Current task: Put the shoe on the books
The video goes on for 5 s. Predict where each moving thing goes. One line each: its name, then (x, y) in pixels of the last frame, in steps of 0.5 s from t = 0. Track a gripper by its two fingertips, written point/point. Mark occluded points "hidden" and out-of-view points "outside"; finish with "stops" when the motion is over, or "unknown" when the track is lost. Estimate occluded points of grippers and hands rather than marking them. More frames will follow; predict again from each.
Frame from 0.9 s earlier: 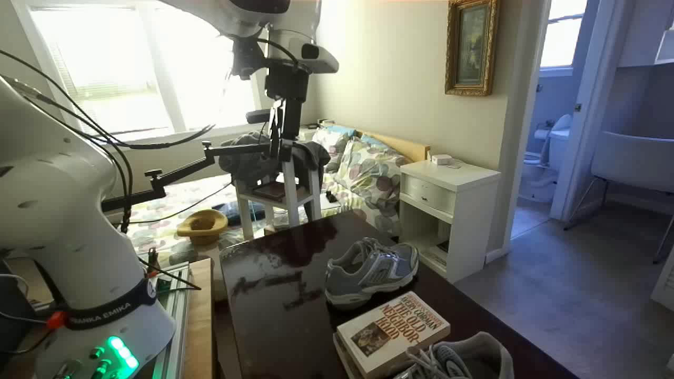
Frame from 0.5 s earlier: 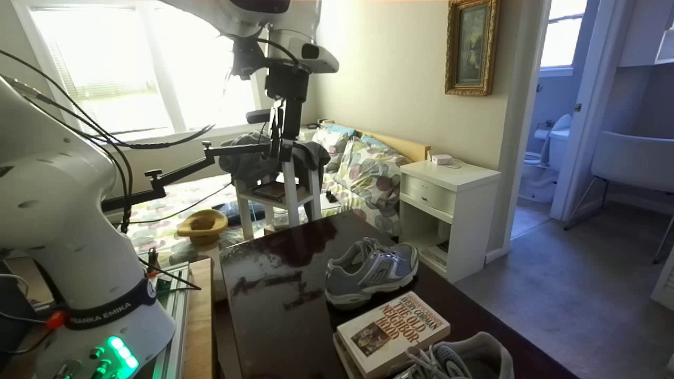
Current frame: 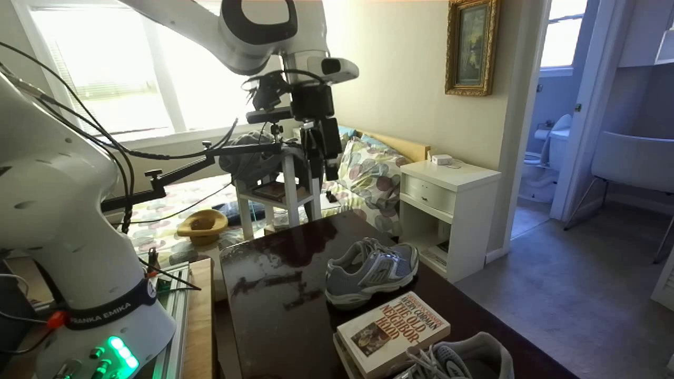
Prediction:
gray sneaker: (371, 275) (371, 275) (371, 275) (371, 275) (371, 275) (371, 275) (371, 275) (371, 275) (383, 274) (394, 265) (394, 252)
gripper: (332, 179)/(318, 177) (337, 215)/(324, 206) (320, 254)/(318, 236) (319, 258)/(317, 239) (331, 270)/(340, 249) (329, 282)/(343, 259) (326, 289)/(343, 266) (335, 295)/(344, 281) (341, 289)/(343, 287) (348, 280)/(350, 278) (349, 267)/(351, 264)

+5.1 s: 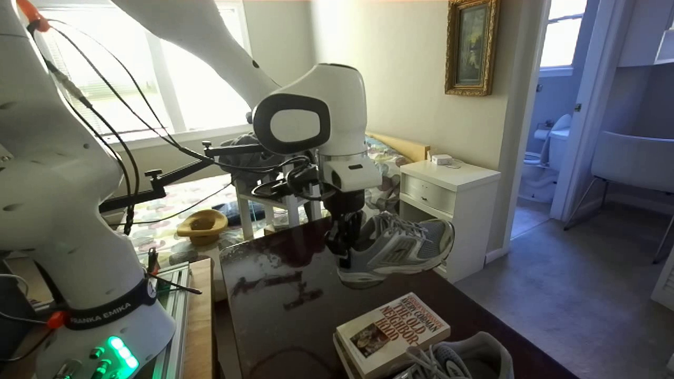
gray sneaker: (394, 251) (380, 259) (373, 273) (374, 285) (372, 294) (377, 300) (373, 310) (370, 316) stops
gripper: (347, 267)/(349, 265) (330, 272)/(333, 269) (318, 295)/(320, 291) (325, 311)/(327, 307) (324, 321)/(325, 317) (329, 328)/(330, 324) (337, 334)/(342, 315) (343, 319)/(352, 284) (331, 275)/(342, 248) (326, 243)/(327, 222) (324, 223)/(319, 205)

